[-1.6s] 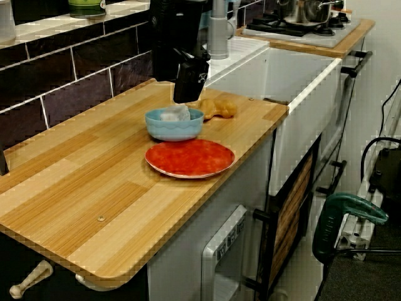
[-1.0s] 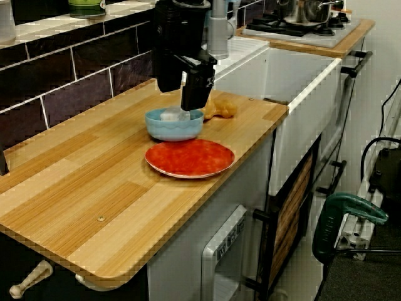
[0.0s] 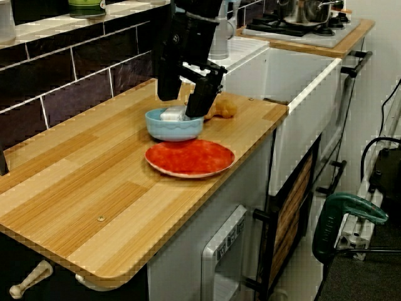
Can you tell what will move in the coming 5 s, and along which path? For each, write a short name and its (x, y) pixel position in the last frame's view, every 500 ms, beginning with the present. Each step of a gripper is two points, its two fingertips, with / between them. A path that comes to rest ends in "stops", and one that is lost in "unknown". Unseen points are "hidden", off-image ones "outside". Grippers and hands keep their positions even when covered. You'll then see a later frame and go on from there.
white cheese wedge with orange rind: (175, 120) (175, 121) (176, 122) (176, 122) (176, 122) (159, 113) (142, 104) (120, 112) (96, 132) (95, 143) (95, 154)
black robot gripper: (167, 99)/(195, 116) (165, 106)/(191, 120) (163, 114)/(187, 124) (162, 115)/(184, 125) (162, 114)/(182, 124) (147, 104)/(165, 115) (133, 95)/(148, 106) (112, 102)/(127, 115) (87, 120)/(103, 135) (87, 129)/(101, 146) (88, 138)/(100, 156)

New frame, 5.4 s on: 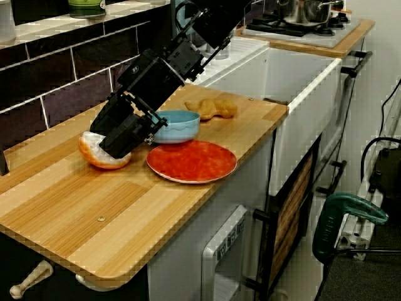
white cheese wedge with orange rind: (105, 150) (103, 154) (101, 158) stops
black robot gripper: (98, 135)/(110, 154) (101, 138)/(116, 160) (104, 141)/(122, 165) (106, 143)/(127, 169) (107, 139)/(128, 166) (117, 134)/(135, 163) (133, 122)/(148, 152) (149, 111)/(161, 141) (157, 110)/(168, 140) (163, 112)/(173, 142) (167, 115)/(177, 146)

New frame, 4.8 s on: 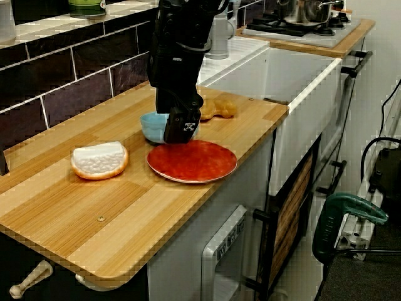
light blue bowl: (170, 127) (170, 127) (166, 122) (157, 112) (148, 101) (146, 102) (150, 109) (152, 111) stops
red plate: (192, 161) (192, 161) (193, 161) (193, 161) (193, 162) (194, 162) (194, 162) (196, 164) (199, 166) stops
black robot gripper: (166, 113)/(177, 143) (168, 118)/(178, 150) (165, 120)/(175, 150) (157, 117)/(164, 139) (149, 114)/(154, 128) (147, 116)/(151, 128) (150, 122)/(154, 134) (150, 120)/(157, 140) (150, 118)/(161, 146) (150, 113)/(162, 144) (149, 106)/(160, 136)

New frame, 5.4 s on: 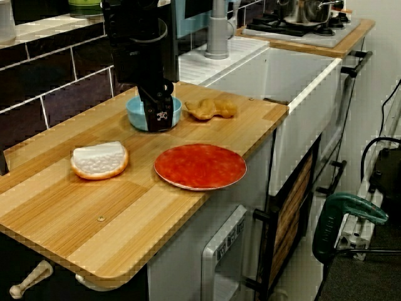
white cheese wedge with orange rind: (100, 161) (100, 161) (100, 161) (100, 161) (100, 161) (100, 160) (99, 159) (112, 145) (133, 122) (159, 116) (187, 120)
black robot gripper: (148, 100)/(159, 130) (137, 105)/(146, 135) (127, 112)/(136, 143) (120, 125)/(129, 156) (113, 137)/(122, 169) (107, 149)/(115, 178) (107, 154)/(113, 174) (120, 143)/(125, 158) (142, 120)/(147, 134) (167, 114)/(172, 128) (195, 120)/(199, 134)

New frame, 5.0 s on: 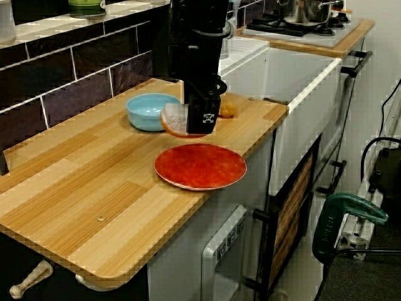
white cheese wedge with orange rind: (187, 120) (189, 132) (190, 144) (190, 149) stops
black robot gripper: (195, 120)/(199, 134) (194, 131)/(199, 145) (194, 142)/(199, 157) (193, 142)/(198, 162) (191, 136)/(196, 162) (190, 130)/(195, 161) (190, 121)/(195, 151) (191, 108)/(193, 136) (191, 95)/(192, 120) (194, 103)/(194, 129) (197, 110)/(197, 137)

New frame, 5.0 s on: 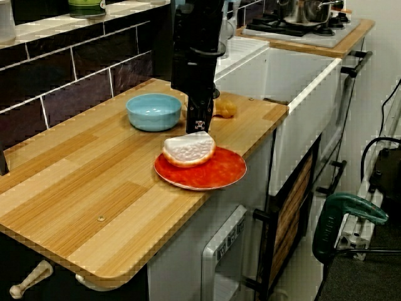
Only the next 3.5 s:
golden toy chicken piece: (212, 109) (212, 109) (212, 109) (212, 109) (212, 107) (212, 105) (214, 104) (219, 104)
black robot gripper: (197, 110)/(197, 137) (196, 110)/(197, 136) (195, 109)/(197, 135) (195, 108)/(197, 133) (195, 107)/(197, 127) (196, 106)/(198, 120) (199, 107)/(202, 118) (206, 110)/(211, 121)

